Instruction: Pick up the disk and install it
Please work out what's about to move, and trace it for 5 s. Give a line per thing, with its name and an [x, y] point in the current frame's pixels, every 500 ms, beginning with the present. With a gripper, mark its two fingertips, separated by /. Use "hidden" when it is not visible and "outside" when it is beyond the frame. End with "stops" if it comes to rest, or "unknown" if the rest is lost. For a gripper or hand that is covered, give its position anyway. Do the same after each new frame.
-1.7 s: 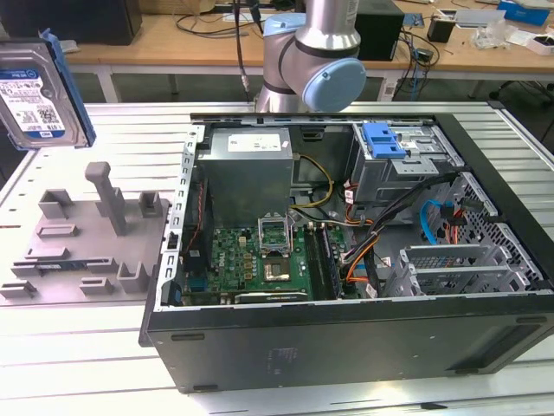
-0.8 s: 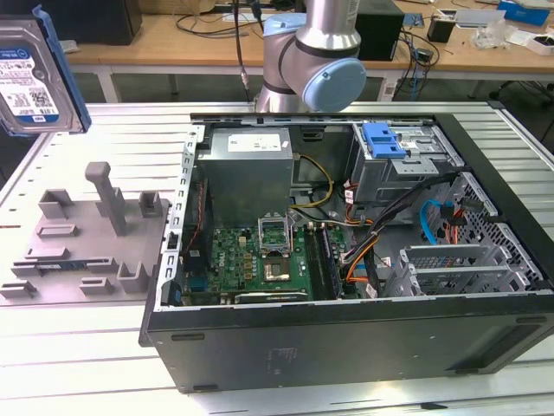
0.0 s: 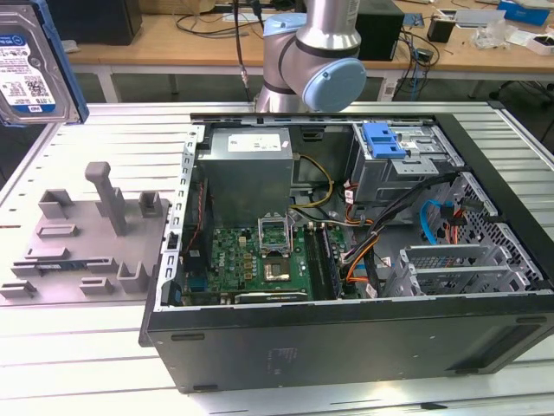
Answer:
hard disk in blue caddy: [25, 63] [25, 63] [26, 64] [29, 65] [32, 66] [35, 69] [38, 72] [41, 75] [58, 79] [76, 82] [94, 86]
gripper: outside outside outside outside outside outside outside [0, 47]/outside [7, 49]/outside [16, 50]/[3, 61] [50, 54]/[39, 65]

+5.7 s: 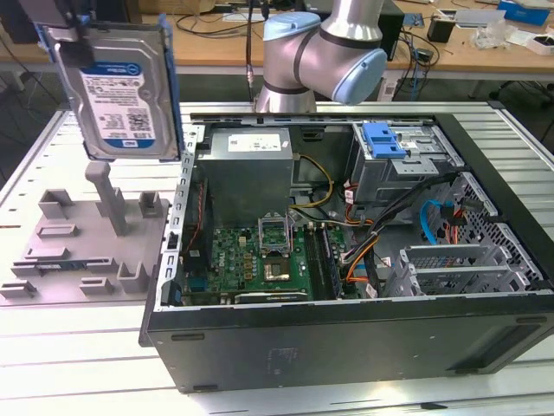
hard disk in blue caddy: [119, 91] [141, 95] [161, 99] [185, 104] [208, 109] [229, 114] [250, 119] [272, 125] [296, 131] [320, 137] [337, 141]
gripper: [86, 59]/[77, 70] [110, 62]/[103, 74] [132, 66]/[125, 78] [154, 70]/[149, 82] [176, 74]/[173, 87] [200, 78]/[198, 92] [222, 84]/[221, 99] [241, 89]/[240, 104] [264, 94]/[265, 110] [287, 99]/[290, 115] [309, 104]/[314, 120]

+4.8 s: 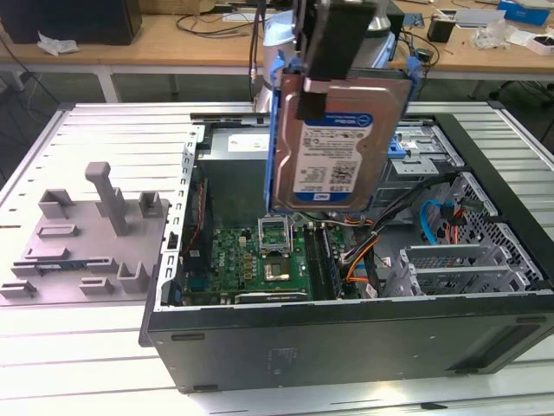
hard disk in blue caddy: [334, 140] [341, 142] [342, 142] [342, 142] [342, 142] [342, 142] [343, 142] [343, 142] [343, 142] [345, 143] [348, 145]
gripper: [301, 102]/[305, 119] [309, 104]/[314, 120] [309, 104]/[314, 120] [309, 104]/[314, 120] [309, 104]/[314, 120] [310, 104]/[314, 120] [310, 104]/[314, 120] [310, 104]/[315, 120] [310, 104]/[315, 121] [311, 105]/[315, 122] [314, 107]/[319, 125]

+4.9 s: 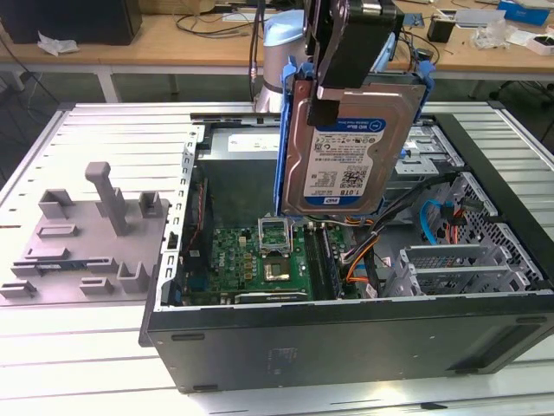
hard disk in blue caddy: [346, 145] [353, 147] [359, 150] [365, 152] [371, 155] [381, 158] [392, 160] [404, 163] [415, 165] [428, 167] [441, 169]
gripper: [313, 107]/[318, 125] [317, 108]/[322, 126] [322, 109]/[328, 127] [328, 112]/[334, 131] [336, 116]/[343, 136] [342, 118]/[349, 138] [354, 121]/[362, 141] [367, 123]/[376, 143] [384, 126]/[394, 147] [397, 128]/[408, 149] [411, 130]/[423, 152]

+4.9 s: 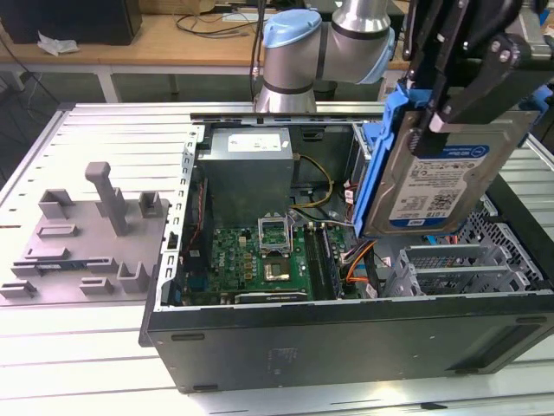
hard disk in blue caddy: [439, 169] [451, 171] [465, 173] [479, 175] [494, 177] [506, 179] [515, 180] stops
gripper: [409, 130]/[421, 151] [422, 132]/[435, 154] [436, 134]/[450, 156] [454, 136]/[469, 158] [471, 137]/[486, 160] [488, 139]/[505, 161] [496, 139]/[513, 162] [496, 140]/[513, 163] [496, 141]/[513, 164] stops

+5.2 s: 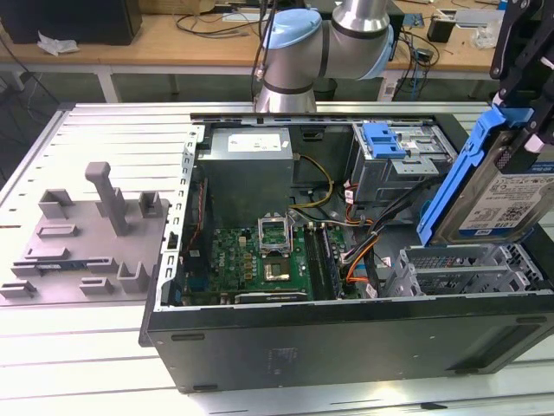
hard disk in blue caddy: [513, 185] [511, 185] [509, 185] [509, 186] [508, 187] [507, 189] [506, 190] stops
gripper: [493, 144]/[509, 166] [490, 144]/[506, 166] [488, 145]/[504, 167] [487, 146]/[503, 168] [487, 147]/[502, 169] [486, 149]/[501, 171] [485, 150]/[500, 173] [484, 152]/[499, 174] stops

